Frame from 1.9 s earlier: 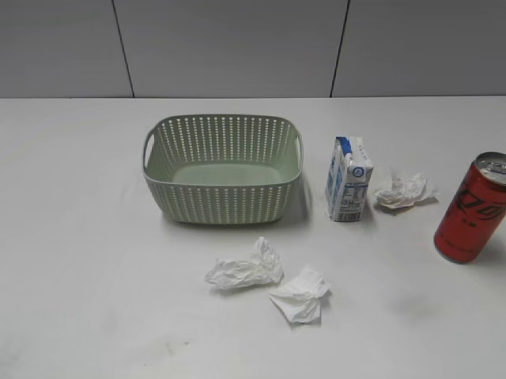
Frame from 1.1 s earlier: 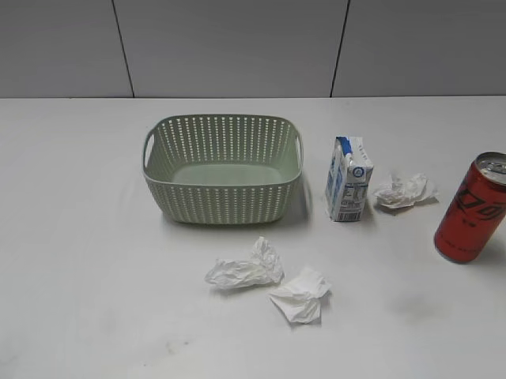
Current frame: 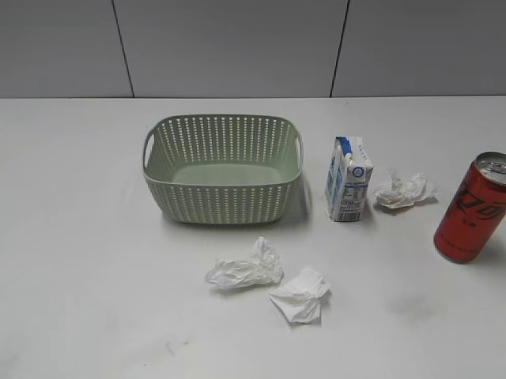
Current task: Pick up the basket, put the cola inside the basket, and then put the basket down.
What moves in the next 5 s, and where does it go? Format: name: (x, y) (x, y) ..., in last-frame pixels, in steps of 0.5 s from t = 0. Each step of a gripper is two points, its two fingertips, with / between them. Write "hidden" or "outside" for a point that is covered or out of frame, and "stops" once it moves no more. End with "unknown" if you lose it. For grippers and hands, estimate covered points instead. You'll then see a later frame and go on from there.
green perforated basket: (223, 169) (223, 169) (223, 169) (223, 169) (223, 169) (223, 169) (223, 169) (227, 170) (241, 171) (234, 151) (247, 141)
robot's left gripper: outside outside outside outside/(4, 60) (93, 59)/(141, 69) (121, 121)/(162, 133) (139, 158)/(176, 169) (151, 169)/(180, 175) (180, 176)/(180, 176) (156, 146)/(156, 146) (154, 142)/(154, 142)

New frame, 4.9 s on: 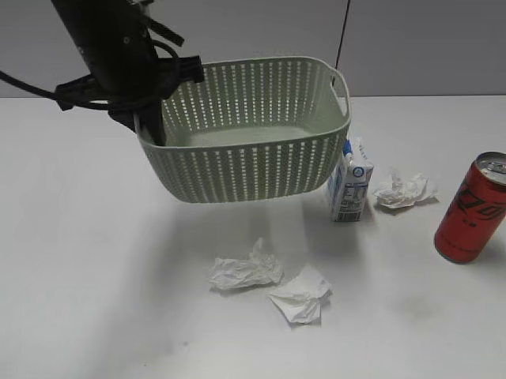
green perforated basket: (246, 130) (252, 196) (248, 218) (244, 240) (240, 262) (239, 264) (237, 266) (236, 267) (236, 267) (240, 257) (241, 242)
red cola can: (474, 208) (474, 208) (474, 208) (474, 208) (474, 208) (474, 208) (474, 208) (474, 208) (478, 203) (492, 181) (481, 123)
robot's left gripper: (161, 141)/(161, 141) (150, 198)/(150, 198) (146, 260)/(146, 260) (149, 258)/(149, 258) (149, 258)/(149, 258) (147, 261)/(147, 261) (147, 261)/(147, 261) (146, 262)/(146, 262) (145, 262)/(145, 262) (145, 255)/(145, 255) (154, 236)/(154, 236)
robot's right gripper: outside outside outside outside outside (488, 164)/outside (467, 180)/outside (457, 198)/outside (461, 199)/(504, 199) (485, 161)/outside (469, 97)/outside

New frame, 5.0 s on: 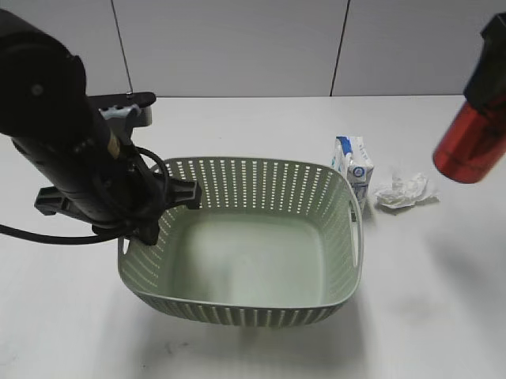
green perforated basket: (241, 242) (227, 235) (221, 230) (215, 229) (208, 238) (204, 246) (211, 239) (228, 200) (236, 188) (244, 176) (245, 172)
red cola can: (481, 123) (313, 101) (272, 151) (242, 191) (238, 203) (236, 213) (243, 203) (257, 165) (261, 158) (265, 152) (264, 148)
robot's left gripper: (154, 236)/(154, 236) (142, 233)/(142, 233) (136, 235)/(136, 235) (130, 233)/(130, 233) (121, 239)/(121, 239) (121, 245)/(121, 245) (121, 249)/(121, 249) (141, 199)/(141, 199) (159, 157)/(159, 157) (183, 169)/(183, 169) (180, 170)/(188, 169)
robot's right gripper: (469, 97)/outside (280, 91)/(329, 72) (226, 162)/(264, 137) (218, 188)/(254, 162) (204, 191)/(247, 163) (198, 139)/(244, 113) (301, 37)/(351, 23) (471, 55)/outside outside outside outside

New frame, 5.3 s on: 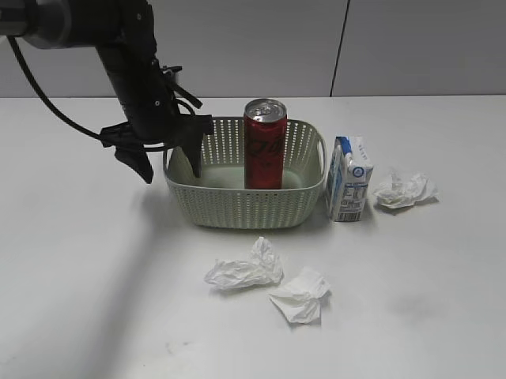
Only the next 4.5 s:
robot's left gripper: (156, 178)/(198, 174) (129, 132)/(163, 134) (62, 41)/(113, 47) outside outside outside stops

